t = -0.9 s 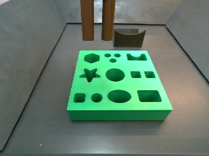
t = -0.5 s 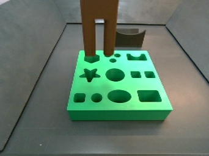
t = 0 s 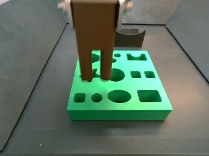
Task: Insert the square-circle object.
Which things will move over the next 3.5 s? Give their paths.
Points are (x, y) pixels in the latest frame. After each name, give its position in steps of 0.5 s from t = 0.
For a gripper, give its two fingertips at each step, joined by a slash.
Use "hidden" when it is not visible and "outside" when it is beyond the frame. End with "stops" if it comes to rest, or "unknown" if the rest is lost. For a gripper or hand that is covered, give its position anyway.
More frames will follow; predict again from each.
brown square-circle peg: (95, 38) (90, 64) (82, 63) (80, 65) (84, 67) (84, 70) (86, 76) (88, 79)
gripper: (106, 29)/(84, 28) (101, 55)/(79, 54) (93, 58)/(72, 57) (89, 58)/(68, 57) (97, 59)/(75, 58) (90, 59)/(70, 58) (96, 73)/(77, 72) (98, 75)/(79, 73)

